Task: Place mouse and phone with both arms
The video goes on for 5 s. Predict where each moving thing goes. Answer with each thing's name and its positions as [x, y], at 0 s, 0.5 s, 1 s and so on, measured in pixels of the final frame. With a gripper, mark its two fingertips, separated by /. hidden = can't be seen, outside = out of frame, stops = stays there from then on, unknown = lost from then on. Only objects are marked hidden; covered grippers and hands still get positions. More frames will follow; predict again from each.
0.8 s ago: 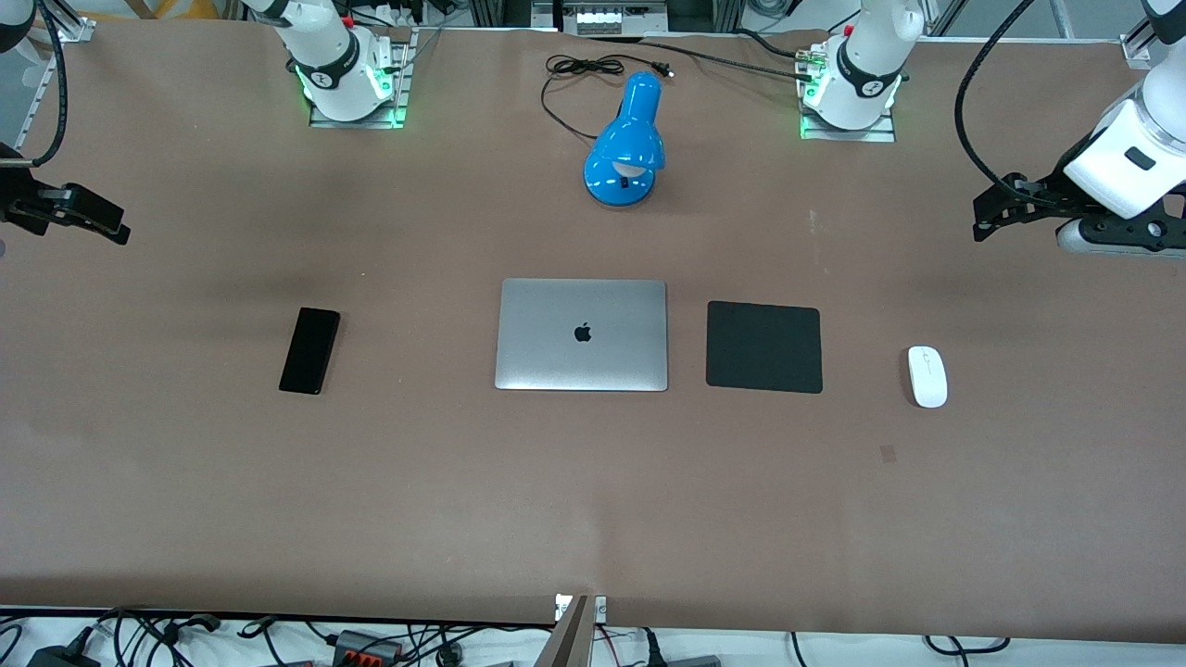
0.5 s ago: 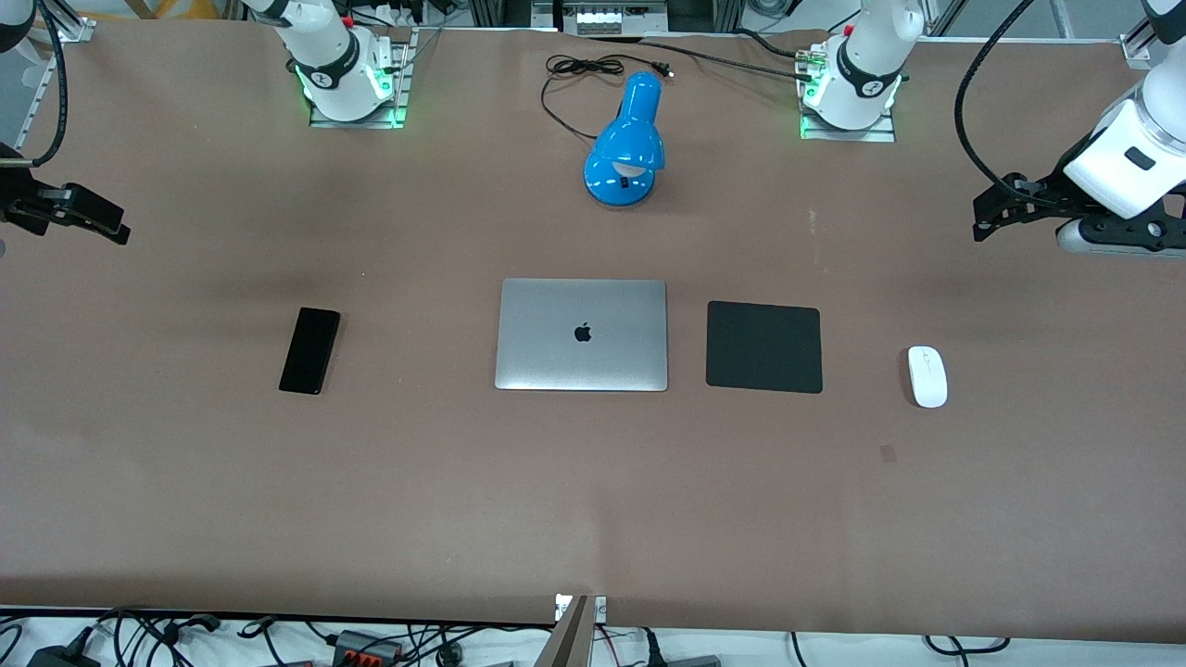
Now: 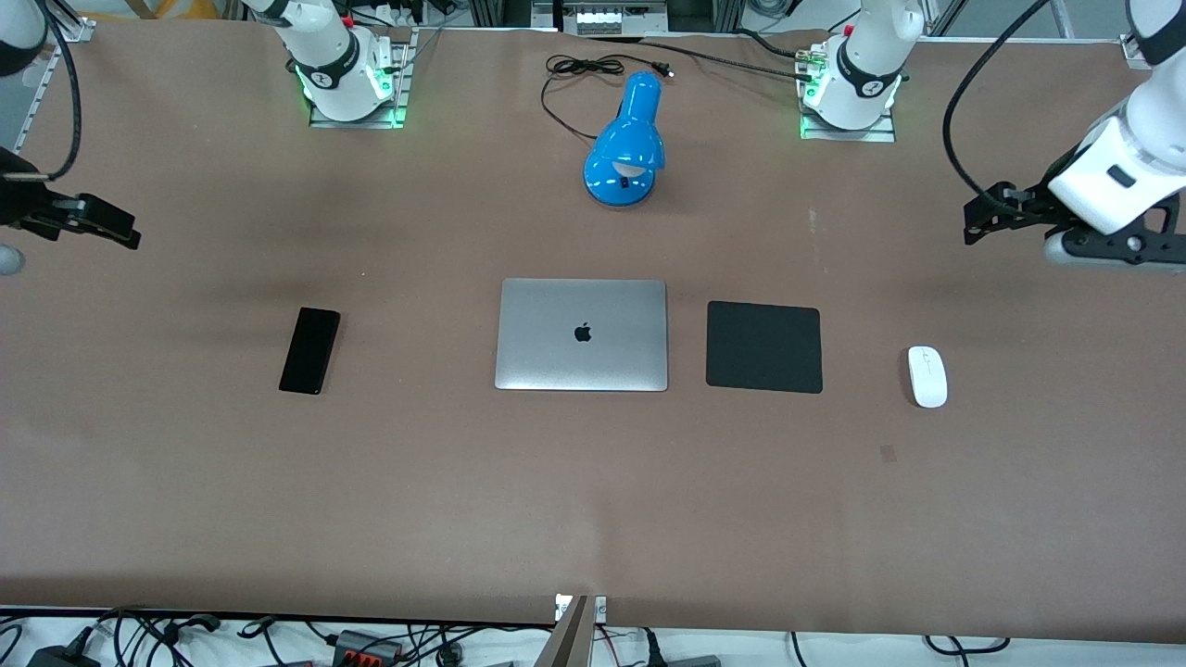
black phone: [309, 350] [309, 350] [309, 350] [309, 350] [309, 350] [309, 350] [309, 350] [309, 351] [338, 356] [402, 348] [434, 345]
white computer mouse: [927, 376] [927, 376] [927, 376] [927, 376] [927, 376] [927, 376] [927, 376] [924, 372] [847, 353] [787, 334] [769, 335]
robot's left gripper: [969, 239]/[1043, 243] [965, 274]/[1035, 277] [930, 359]/[987, 360] [913, 384]/[965, 388] [906, 384]/[955, 387] [900, 380]/[947, 382] [907, 382]/[938, 384] [910, 381]/[942, 384] [834, 362]/[867, 368] [762, 336]/[794, 340] [755, 336]/[785, 339]
robot's right gripper: [62, 235]/[134, 242] [135, 285]/[197, 291] [194, 321]/[249, 326] [249, 324]/[297, 334] [276, 326]/[322, 334] [283, 329]/[328, 337] [287, 334]/[331, 342] [296, 338]/[333, 344] [314, 345]/[352, 349] [388, 336]/[427, 336] [414, 331]/[452, 329]

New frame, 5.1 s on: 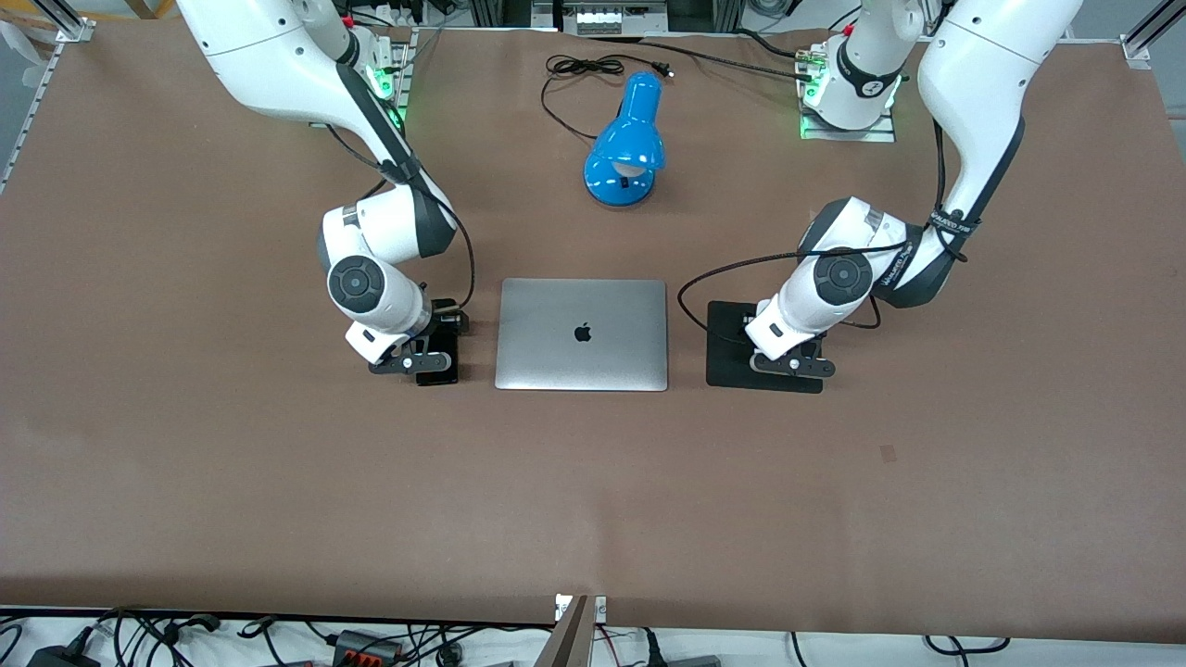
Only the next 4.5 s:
robot's left gripper: [753, 335]/[783, 338] [749, 339]/[779, 342] [750, 339]/[782, 342] [745, 340]/[792, 345] [796, 337]/[854, 338] [883, 327]/[953, 336] [997, 274]/[1074, 284] [996, 241]/[1074, 252] [995, 204]/[1070, 213] [1002, 218]/[1078, 224]
robot's right gripper: [416, 332]/[455, 330] [405, 356]/[453, 356] [272, 344]/[324, 355] [151, 281]/[208, 297] [109, 269]/[169, 282] [50, 281]/[117, 296] outside/[54, 247] outside/[64, 243] [3, 234]/[74, 245] [5, 236]/[77, 247]

